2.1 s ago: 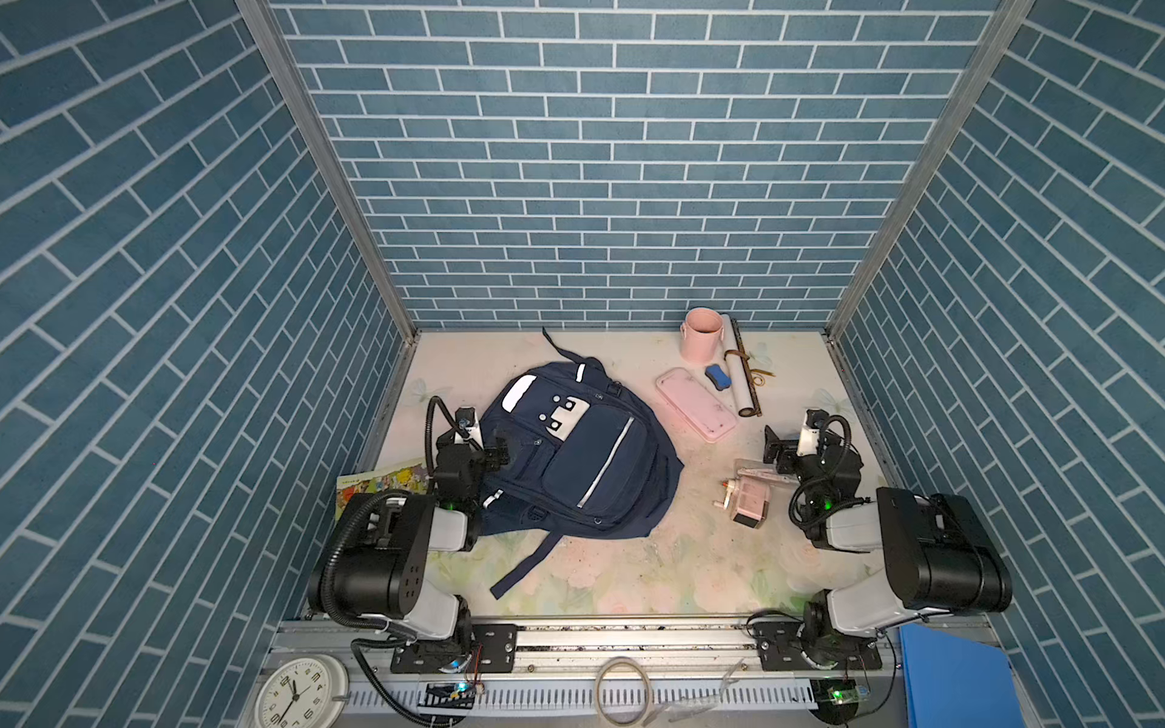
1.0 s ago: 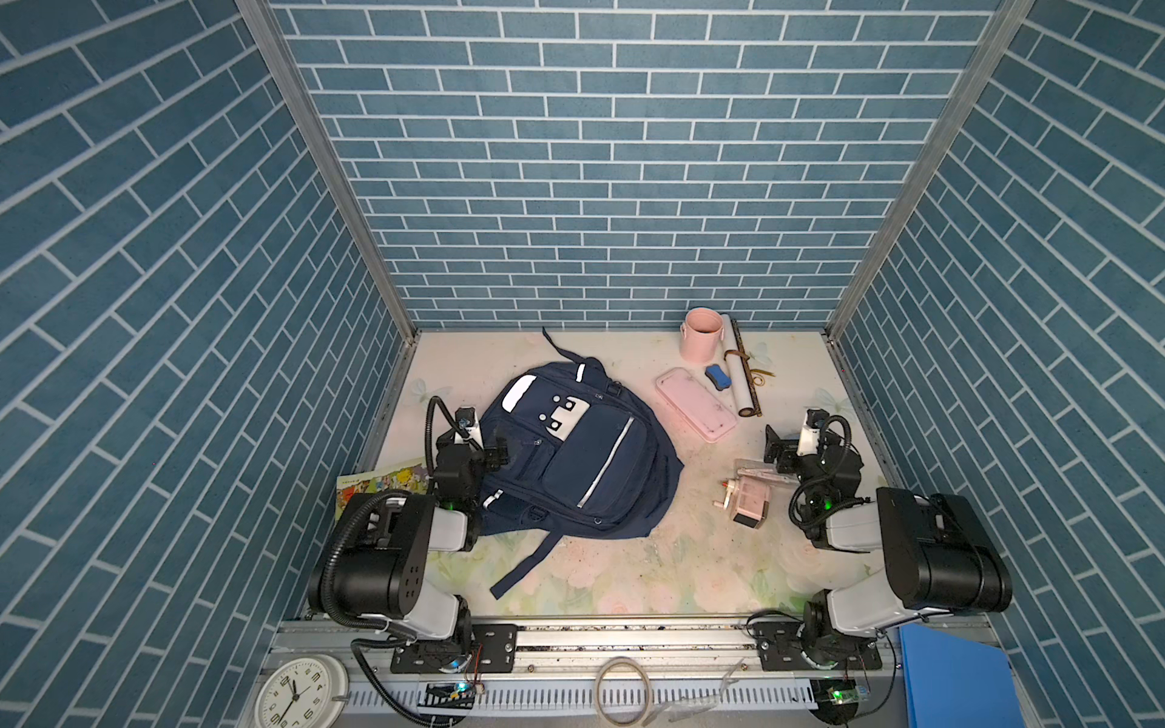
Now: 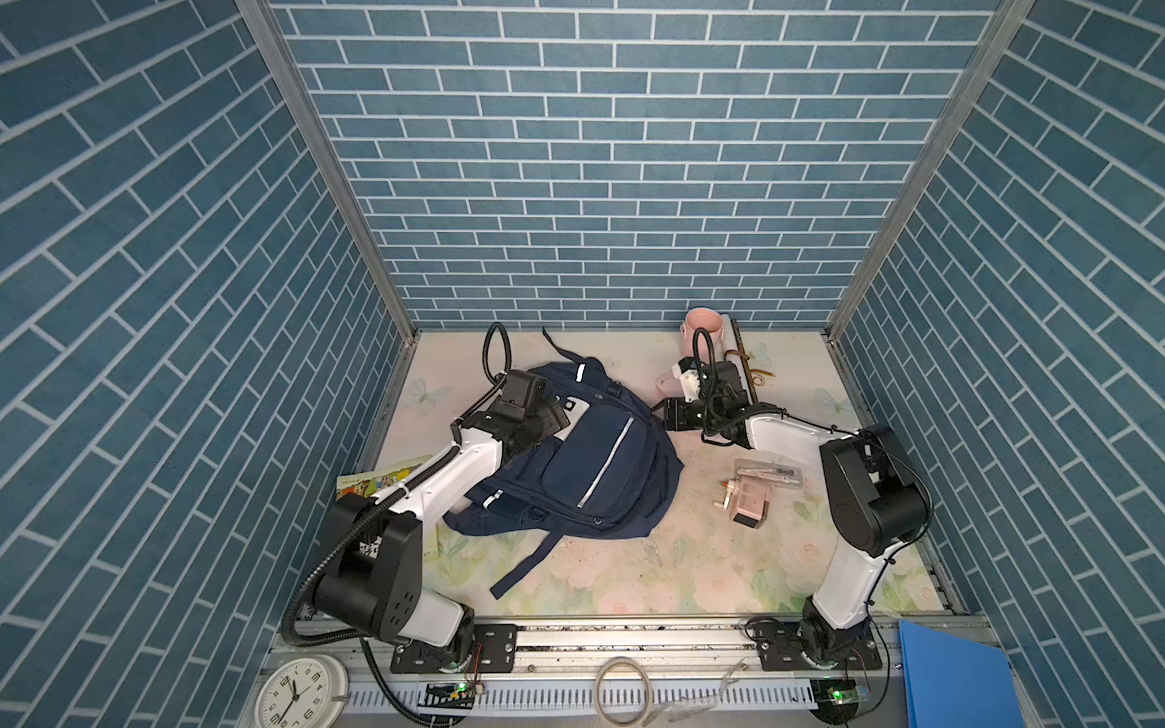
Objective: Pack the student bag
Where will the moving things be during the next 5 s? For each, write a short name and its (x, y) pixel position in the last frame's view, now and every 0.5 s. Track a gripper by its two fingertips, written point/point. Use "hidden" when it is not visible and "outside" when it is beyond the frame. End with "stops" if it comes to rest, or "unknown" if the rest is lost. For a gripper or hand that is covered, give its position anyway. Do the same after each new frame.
left gripper: (561, 408)/(566, 424) (586, 393)/(579, 404) (590, 391)/(582, 400) (596, 389)/(587, 396) (624, 378)/(615, 383) (624, 386)/(615, 390) (630, 404)/(620, 408) (640, 428)/(629, 432) (636, 425)/(626, 429) (613, 405)/(606, 410) (604, 406)/(598, 413)
right gripper: (652, 408)/(659, 424) (657, 439)/(663, 448) (657, 449)/(662, 457) (657, 459)/(660, 466) (647, 459)/(650, 466) (656, 438)/(666, 454) (673, 432)/(687, 455) (684, 445)/(696, 470) (683, 443)/(693, 469) (677, 438)/(671, 456) (659, 434)/(652, 450)

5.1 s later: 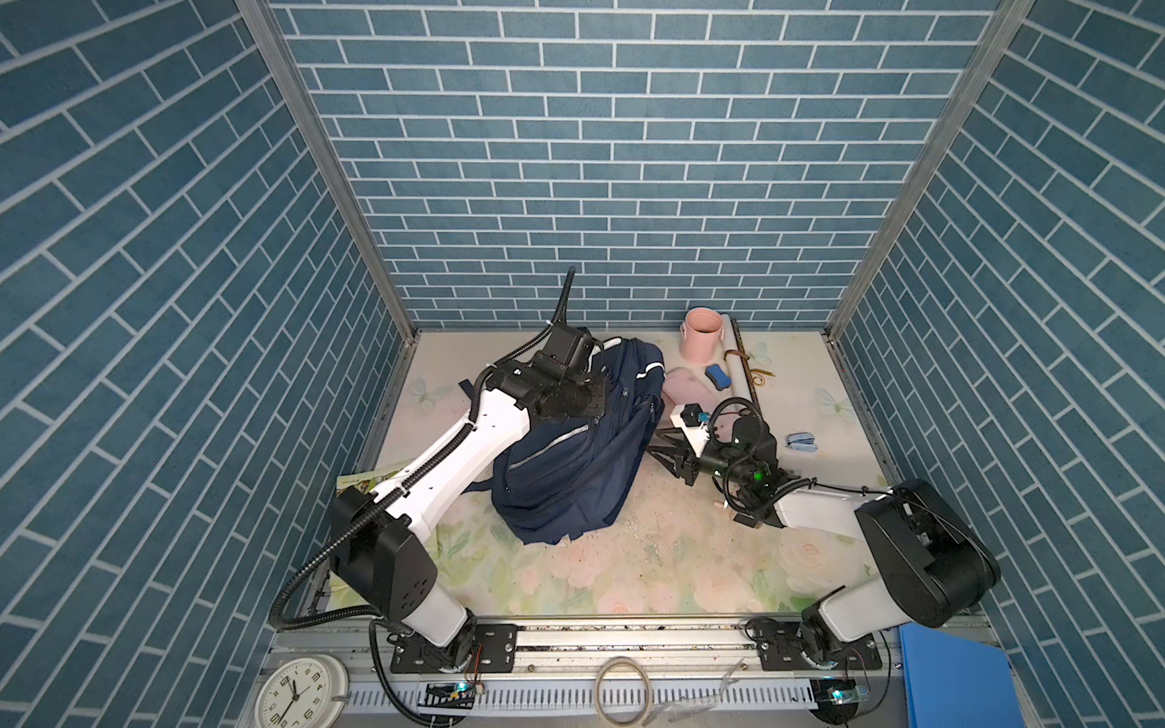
right gripper: (655, 433)/(648, 450) (652, 430)/(652, 442) (652, 426)/(651, 440) (655, 425)/(653, 436) (657, 424)/(654, 434) (659, 420)/(655, 433) (658, 422)/(655, 433) (657, 424)/(655, 433) (653, 427)/(651, 436) (647, 432)/(646, 439) (634, 451)/(635, 458)

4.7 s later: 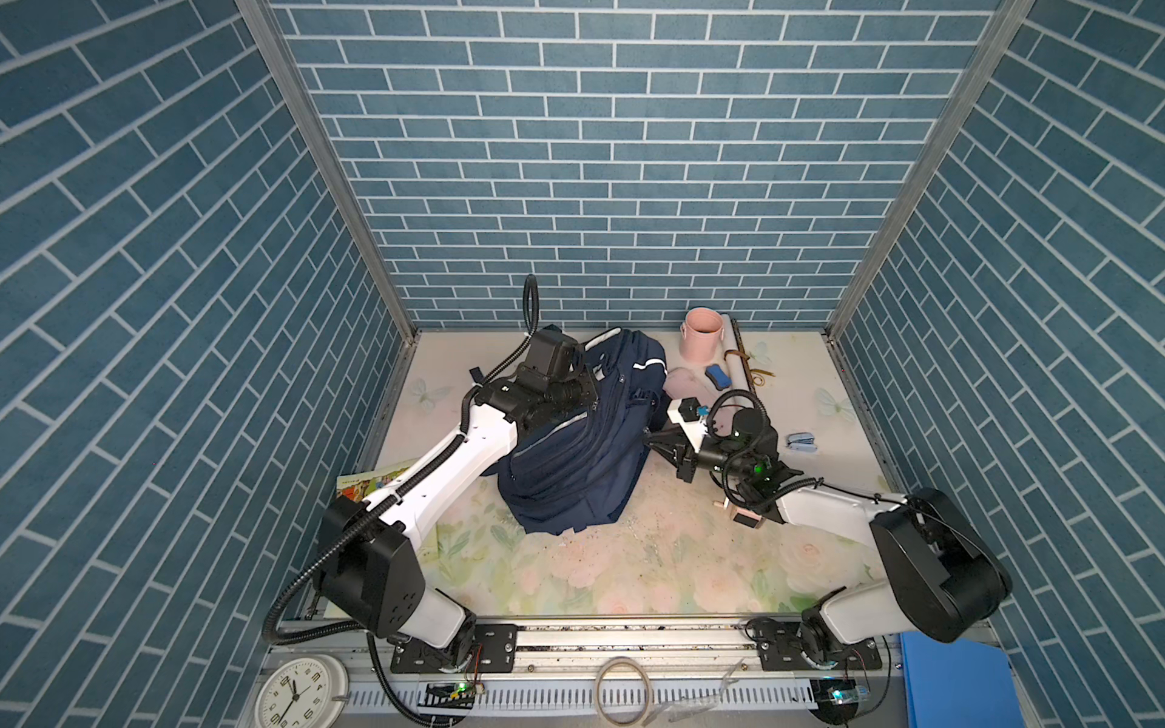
left gripper: (593, 397)/(588, 402) (604, 400)/(599, 405) (617, 395)/(613, 402) (606, 471)/(597, 484) (612, 474)/(601, 487) (617, 477)/(605, 490) (617, 471)/(606, 484) (599, 442)/(592, 450) (595, 419)/(588, 426) (599, 408)/(594, 415) (616, 397)/(611, 405)
right gripper: (644, 433)/(644, 440) (628, 463)/(629, 469) (646, 466)/(648, 471) (659, 460)/(661, 466) (659, 462)/(661, 467) (659, 463)/(661, 469) (659, 464)/(661, 470) (661, 435)/(663, 440) (632, 450)/(633, 455) (657, 419)/(659, 424) (648, 430)/(650, 435)

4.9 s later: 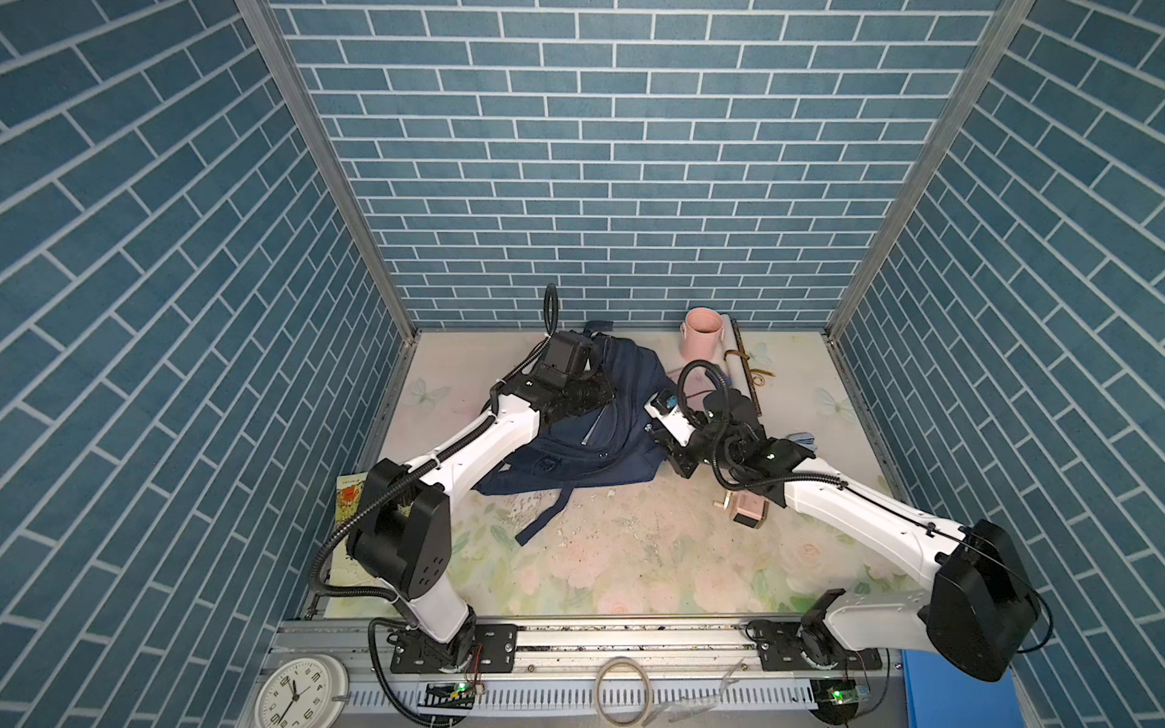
navy blue backpack: (581, 417) (584, 416) (587, 415) (590, 415) (590, 415) (592, 408) (602, 399) (612, 390) (621, 382) (621, 388) (608, 398)
left gripper: (615, 393)/(610, 400) (621, 413)/(614, 423) (627, 433)/(618, 445) (632, 451)/(621, 463) (630, 451)/(620, 461) (618, 420)/(611, 427) (611, 390)/(605, 397) (615, 369)/(610, 377) (621, 351)/(617, 359) (617, 352)/(612, 359) (611, 365)/(605, 371)
right gripper: (648, 428)/(650, 433) (650, 438)/(652, 444) (652, 448)/(654, 454) (654, 458)/(656, 463) (655, 456)/(657, 462) (655, 432)/(657, 438) (663, 400)/(665, 405) (641, 414)/(643, 420) (612, 441)/(614, 446) (608, 444)/(609, 450) (658, 409)/(671, 435)

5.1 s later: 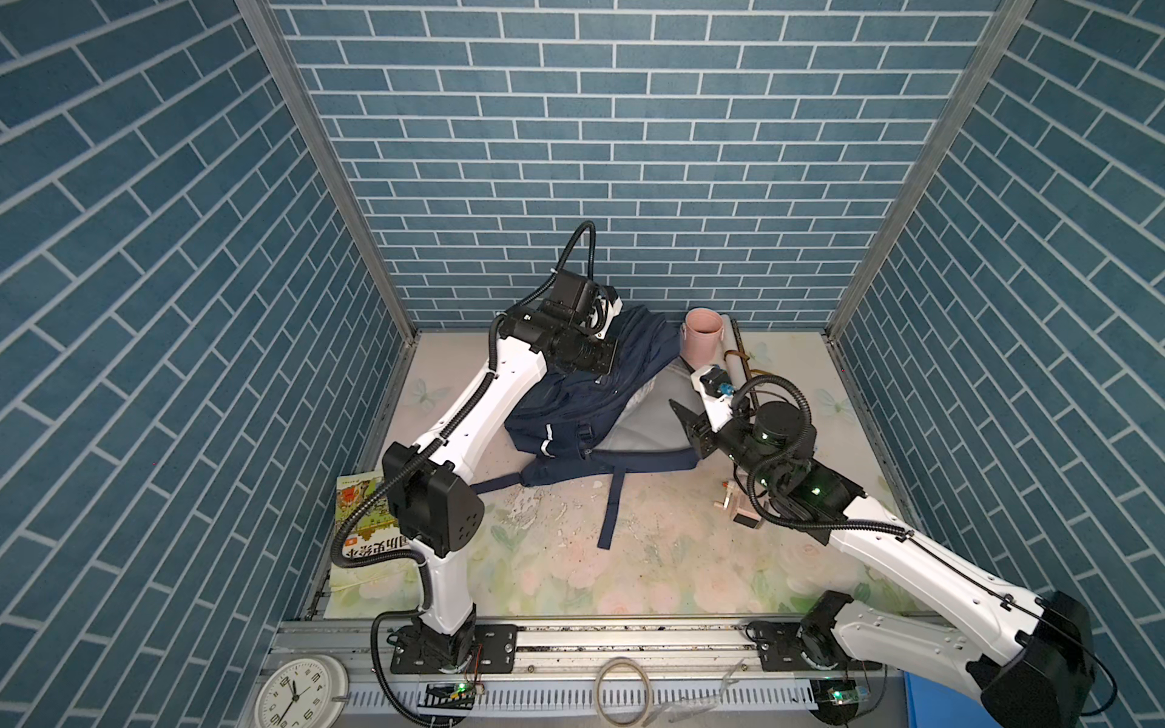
navy blue backpack: (604, 400) (591, 419) (582, 431) (575, 433) (570, 431) stops
yellow-green picture book: (384, 522) (384, 522) (384, 522) (384, 522) (384, 522) (384, 520) (385, 519) (418, 515) (450, 511) stops
left gripper: (610, 368)/(604, 373) (584, 398)/(579, 404) (575, 435)/(570, 440) (584, 446)/(577, 457) (446, 448)/(437, 460) (429, 475)/(419, 490) (433, 484)/(422, 500) (466, 480)/(454, 497) (466, 457)/(453, 479) (440, 486)/(430, 510) (440, 504)/(431, 522)
right gripper: (670, 400)/(686, 431) (713, 404)/(720, 433) (715, 404)/(721, 430) (704, 406)/(714, 431) (604, 411)/(608, 435) (541, 423)/(551, 440) (527, 431)/(539, 447) (547, 422)/(559, 438) (537, 435)/(552, 448) (512, 479)/(528, 488) (488, 493)/(501, 499)

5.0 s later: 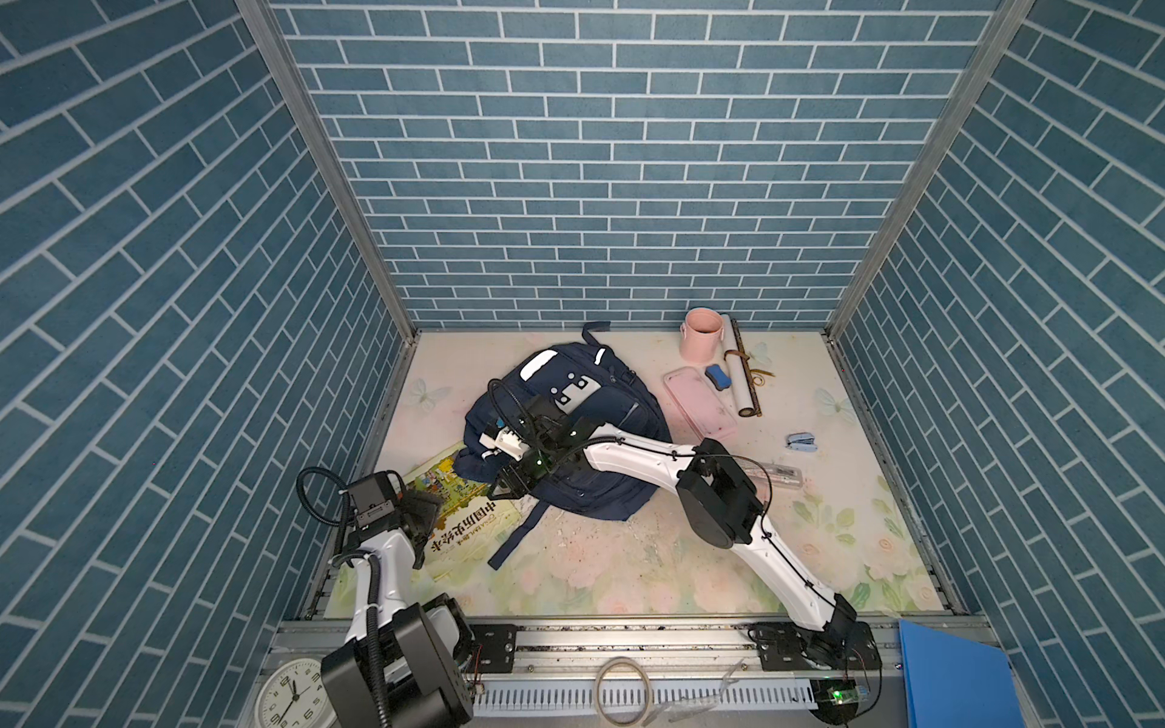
left gripper: (440, 504)/(431, 522) (439, 503)/(430, 521) (438, 502)/(429, 521) (437, 502)/(428, 521) (436, 501)/(427, 520) (435, 499)/(426, 519) (434, 498)/(426, 518) (433, 497)/(426, 517) (450, 488)/(442, 506) (460, 479)/(452, 495) (461, 473)/(454, 490)

